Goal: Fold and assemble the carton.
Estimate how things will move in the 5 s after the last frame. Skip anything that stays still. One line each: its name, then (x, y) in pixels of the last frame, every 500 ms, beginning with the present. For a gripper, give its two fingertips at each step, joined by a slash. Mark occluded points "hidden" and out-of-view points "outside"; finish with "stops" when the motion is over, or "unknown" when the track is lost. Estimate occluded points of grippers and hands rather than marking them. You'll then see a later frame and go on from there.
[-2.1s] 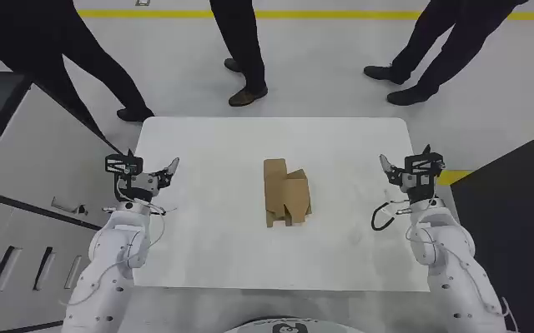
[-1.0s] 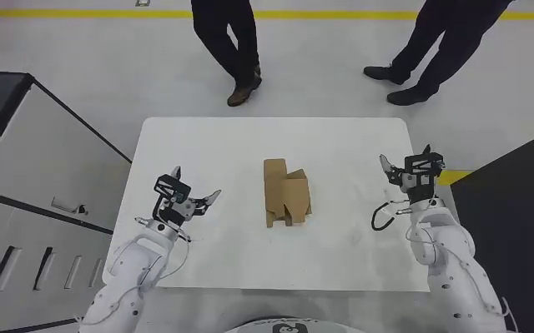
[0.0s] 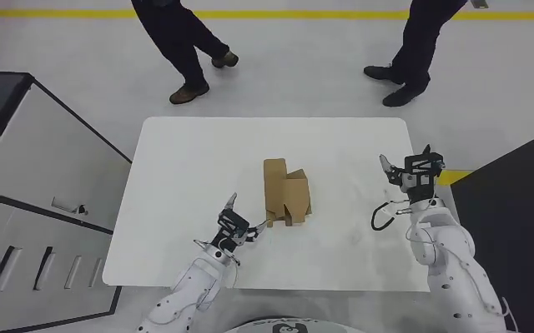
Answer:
brown cardboard carton: (286, 194) (286, 194) (286, 194) (286, 194) (286, 194) (286, 194) (288, 193) (292, 190) (300, 190) (304, 194) (309, 199)
robot's left gripper: (231, 193)/(271, 221) (246, 197)/(284, 225) (255, 198)/(292, 226) (255, 200)/(290, 227) (260, 199)/(292, 224) (265, 199)/(287, 216) (270, 198)/(283, 208) (278, 196)/(279, 196) (288, 196)/(288, 196) stops
robot's right gripper: (376, 157)/(430, 149) (376, 157)/(430, 149) (376, 157)/(430, 149) (376, 157)/(430, 149) (376, 157)/(430, 149) (376, 157)/(430, 149) (376, 157)/(430, 149) (376, 157)/(430, 149) (376, 157)/(430, 149) (370, 169)/(413, 144) (369, 186)/(398, 152)

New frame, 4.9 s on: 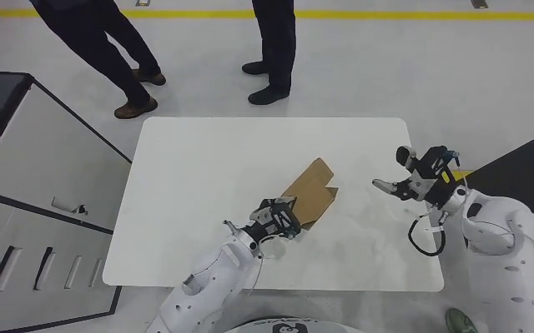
brown cardboard carton: (307, 196) (315, 207) (319, 211) (319, 211) (320, 211) (321, 211) (322, 212) (324, 213) (327, 212) stops
robot's left gripper: (291, 196)/(291, 196) (297, 204)/(298, 205) (300, 204)/(300, 205) (300, 204)/(300, 204) (298, 200)/(298, 201) (301, 200)/(301, 200) (302, 202)/(303, 202) (304, 204)/(304, 204) (302, 198)/(307, 210) (280, 174)/(306, 223) (284, 176)/(299, 198)
robot's right gripper: (370, 185)/(401, 150) (355, 196)/(367, 162) (353, 200)/(356, 175) (360, 192)/(348, 188) (356, 194)/(344, 194) (343, 201)/(337, 202) (333, 210)/(331, 208) (328, 214)/(327, 212) (327, 214)/(327, 214) stops

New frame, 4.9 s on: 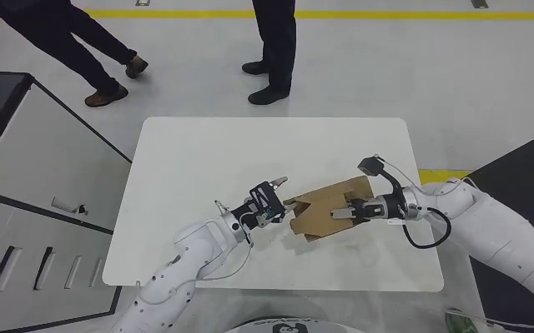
brown cardboard carton: (330, 209) (328, 211) (331, 202) (332, 196) (331, 192) (328, 192) (326, 192) (325, 191) (325, 191) (334, 195) (338, 198)
robot's left gripper: (283, 174)/(300, 202) (285, 173)/(300, 198) (269, 170)/(291, 200) (267, 184)/(267, 185) (278, 189)/(278, 189) (290, 194)/(290, 194) (302, 203)/(303, 203) (311, 211)/(311, 212) (317, 214)/(317, 215) (292, 200)/(292, 200) (292, 198)/(292, 199)
robot's right gripper: (330, 215)/(330, 215) (330, 219)/(330, 219) (336, 203)/(336, 203) (337, 198)/(336, 198) (340, 192)/(339, 193) (333, 192)/(333, 192) (330, 186)/(330, 186) (328, 184)/(328, 185) (328, 186)/(328, 186) (342, 193)/(342, 193) (351, 194)/(351, 194)

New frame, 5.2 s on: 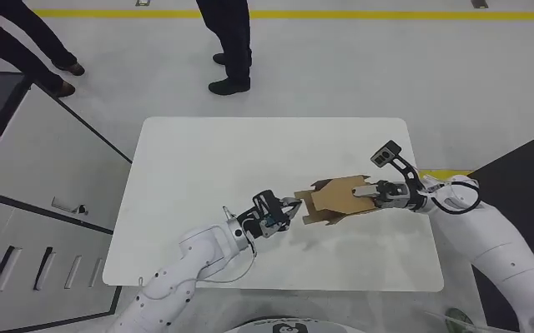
brown cardboard carton: (339, 199) (339, 199) (339, 199) (340, 199) (339, 202) (338, 205) (338, 208) (339, 213) stops
robot's left gripper: (302, 200)/(302, 201) (312, 205)/(312, 206) (317, 208)/(318, 209) (321, 210)/(321, 210) (309, 200)/(310, 201) (309, 199)/(309, 200) (305, 194)/(305, 195) stops
robot's right gripper: (350, 194)/(350, 194) (344, 192)/(344, 192) (339, 193)/(339, 193) (342, 194)/(342, 195) (345, 196)/(345, 197) (344, 204)/(343, 204) (344, 209)/(344, 209) (344, 213)/(343, 213) (346, 210)/(346, 210) (344, 212)/(344, 212) (342, 218)/(342, 218)

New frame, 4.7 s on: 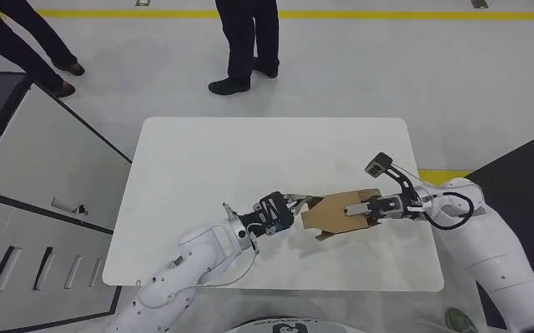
brown cardboard carton: (340, 212) (339, 216) (338, 220) (341, 219) (343, 214) (345, 206) (345, 205) (346, 206) (346, 206) (344, 204) (346, 202)
robot's left gripper: (306, 196)/(306, 196) (309, 195)/(309, 196) (311, 196)/(311, 197) (319, 204)/(319, 205) (305, 193)/(305, 193) (296, 199)/(296, 199) (316, 211)/(316, 211) (324, 216)/(324, 217) (329, 218)/(329, 219) (328, 214)/(328, 215) (319, 207)/(320, 208)
robot's right gripper: (343, 214)/(343, 214) (342, 219)/(342, 219) (342, 222)/(341, 222) (342, 227)/(341, 227) (348, 214)/(348, 214) (354, 206)/(354, 206) (351, 206)/(351, 206) (349, 205)/(349, 205) (348, 204)/(347, 204) (345, 204)/(345, 204) (350, 200)/(350, 200)

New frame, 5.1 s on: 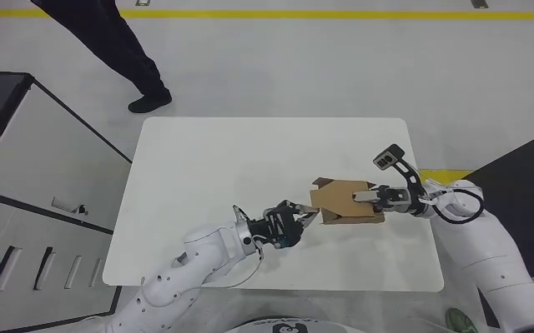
brown cardboard carton: (347, 201) (351, 194) (352, 191) (351, 195) (353, 196) (352, 199) (350, 203) (348, 206) (353, 199) stops
robot's left gripper: (319, 208)/(319, 208) (307, 198)/(307, 199) (324, 210)/(324, 211) (332, 209)/(332, 210) (327, 202)/(327, 203) (315, 193)/(315, 193) (321, 194)/(321, 194) (335, 202)/(335, 203) (327, 193)/(327, 193) (328, 212)/(328, 212) (336, 212)/(337, 213)
robot's right gripper: (351, 199)/(350, 199) (362, 187)/(362, 187) (354, 186)/(354, 186) (354, 194)/(354, 194) (355, 195)/(355, 195) (350, 200)/(350, 200) (345, 202)/(345, 202) (342, 205)/(342, 205) (351, 197)/(351, 197) (361, 189)/(360, 189) (356, 196)/(356, 197)

